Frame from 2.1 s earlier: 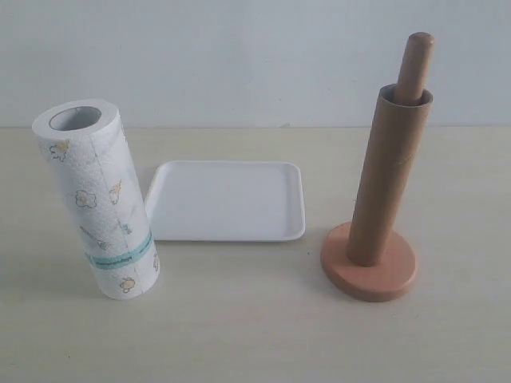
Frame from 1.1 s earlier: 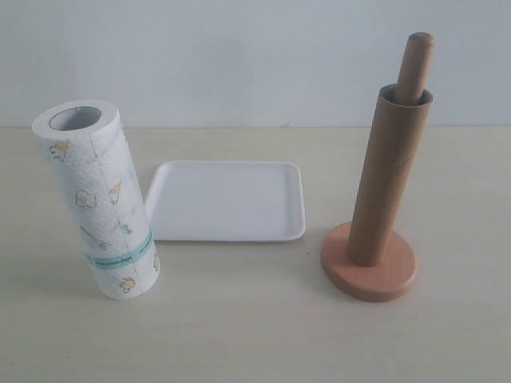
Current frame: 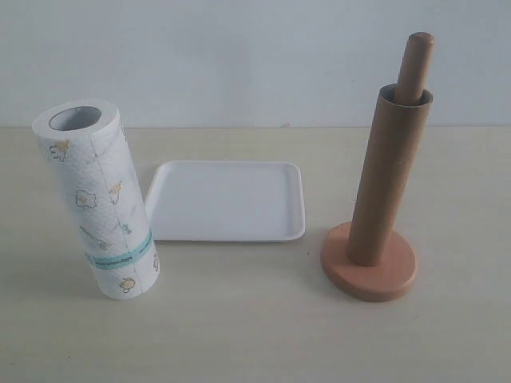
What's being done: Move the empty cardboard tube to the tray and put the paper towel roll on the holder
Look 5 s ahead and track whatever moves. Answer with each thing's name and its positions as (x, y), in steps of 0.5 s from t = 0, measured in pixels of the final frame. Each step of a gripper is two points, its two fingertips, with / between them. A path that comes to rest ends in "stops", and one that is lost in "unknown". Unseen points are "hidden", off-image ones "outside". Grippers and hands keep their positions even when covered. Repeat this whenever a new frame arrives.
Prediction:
brown cardboard tube: (387, 175) (387, 175) (387, 175) (387, 175) (387, 175) (387, 175) (387, 175) (385, 175) (384, 172) (390, 150) (412, 97)
robot's right gripper: outside outside (495, 166)/outside (447, 176)/outside (390, 185)/(434, 161) (368, 175)/(415, 146) (359, 166)/(393, 145) (363, 161)/(390, 147) (363, 161)/(390, 146) (364, 140)/(391, 123) (388, 81)/(422, 60)

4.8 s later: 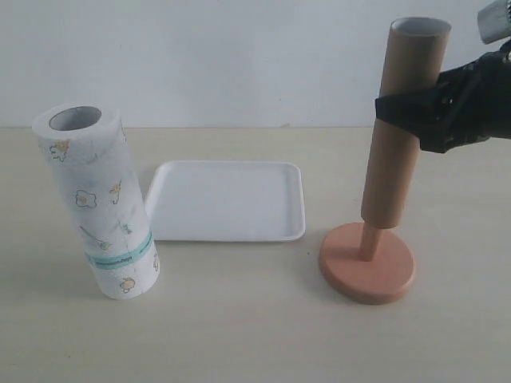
brown cardboard tube: (400, 121) (429, 64) (441, 23) (434, 7) (384, 4) (286, 54) (259, 120) (265, 168) (251, 166) (238, 164) (233, 164)
wooden paper towel holder: (383, 190) (388, 184) stops
robot's right gripper: (377, 106)/(408, 86) (409, 43)/(447, 21) outside outside outside (233, 26)/outside (211, 123)/(227, 84) (236, 189)/(235, 152) (215, 186)/(210, 149) (220, 179)/(225, 144) (198, 161)/(209, 127)

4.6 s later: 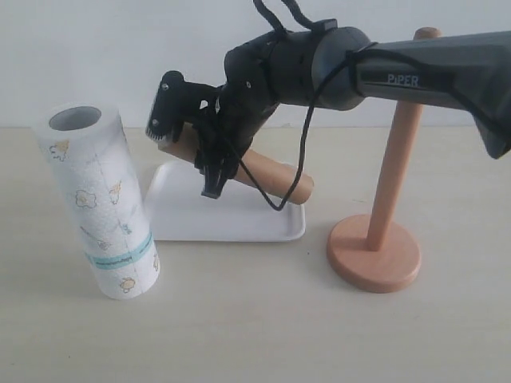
brown cardboard tube: (235, 164) (232, 164) (229, 165) (204, 177) (190, 182) (191, 195) (193, 209) (194, 219) stops
robot's right gripper: (207, 173)/(216, 139) (198, 161)/(209, 128) (198, 168)/(211, 136) (197, 176)/(215, 133) (205, 115)/(205, 115) outside outside outside stops

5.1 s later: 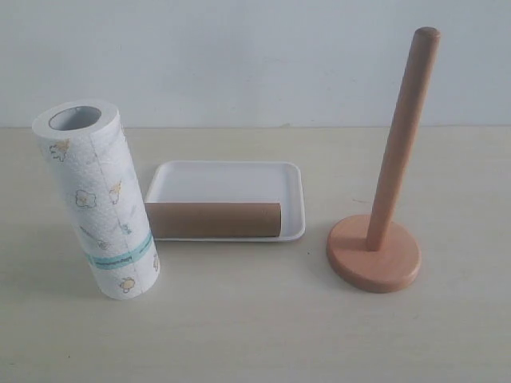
robot's left gripper: outside outside outside outside outside outside outside outside outside (38, 209)/(41, 211) (41, 207)/(101, 235)

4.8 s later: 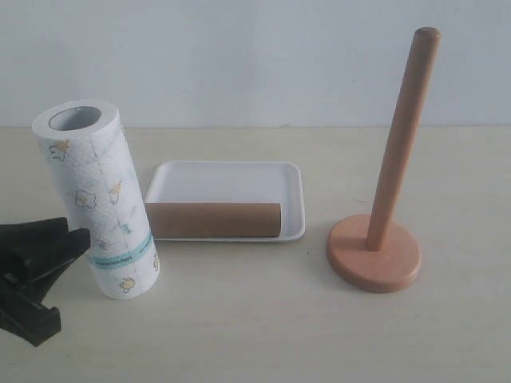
white printed paper towel roll: (101, 198) (101, 198) (101, 198) (101, 198) (101, 198) (101, 198) (100, 198) (96, 183) (70, 131) (102, 67) (276, 26)
robot's left gripper: (66, 226)/(85, 237) (21, 177)/(94, 198) (5, 172)/(80, 186) (8, 170)/(86, 192) (23, 156)/(103, 189) (62, 138)/(135, 159) (79, 144)/(132, 155) (81, 143)/(133, 155) (29, 75)/(92, 100) outside outside

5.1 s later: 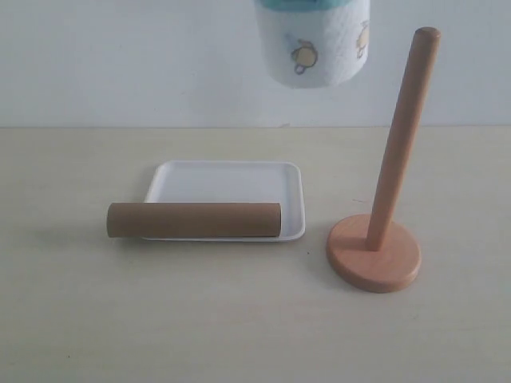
white printed paper towel roll: (313, 20) (393, 5) (404, 7) (406, 10) (418, 16) (420, 28) (415, 86) (416, 107) (414, 130) (404, 159) (405, 171)
wooden paper towel holder: (390, 180) (390, 180) (390, 180) (390, 180) (390, 180) (390, 180) (385, 184) (392, 183) (397, 184) (396, 191) (395, 192)
robot's left gripper: outside outside outside outside outside outside outside/(498, 12) (437, 8)/(507, 24) (408, 72)/(472, 93) (396, 97)/(456, 123) (384, 100)/(462, 135)

